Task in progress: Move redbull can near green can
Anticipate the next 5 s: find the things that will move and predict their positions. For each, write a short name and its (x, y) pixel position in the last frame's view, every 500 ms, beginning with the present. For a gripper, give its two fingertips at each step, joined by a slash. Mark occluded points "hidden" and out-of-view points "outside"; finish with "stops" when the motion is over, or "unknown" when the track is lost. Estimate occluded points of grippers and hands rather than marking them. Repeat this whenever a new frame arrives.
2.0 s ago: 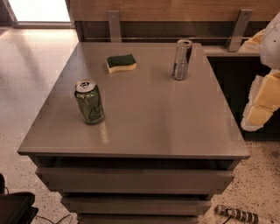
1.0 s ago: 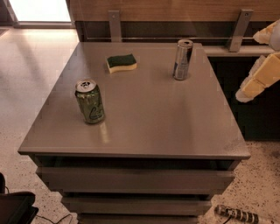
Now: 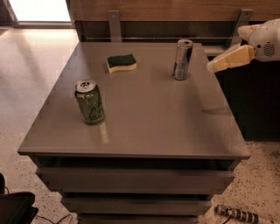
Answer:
white gripper with yellow fingers: (209, 67)/(239, 30) (201, 64)/(231, 30) (192, 61)/(224, 29) (187, 58)/(216, 31) (182, 55)/(210, 34) (180, 56)/(206, 36) (175, 58)/(200, 37) (171, 57)/(190, 41) (172, 52)/(183, 44) stops

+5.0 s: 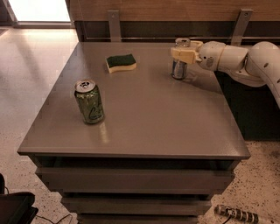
silver Red Bull can: (181, 59) (177, 59) (173, 60) (164, 66) (155, 73) (146, 80) (137, 87) (131, 94) (126, 97) (123, 100) (122, 100)
white gripper with yellow fingers: (171, 52)/(181, 44) (168, 52)/(177, 44) (163, 54)/(171, 45) (153, 61)/(162, 51) (143, 67)/(153, 57) (133, 74)/(143, 63) (123, 82)/(133, 70) (117, 89)/(127, 76) (112, 93)/(122, 79) (108, 95)/(118, 81) (107, 96)/(117, 81)

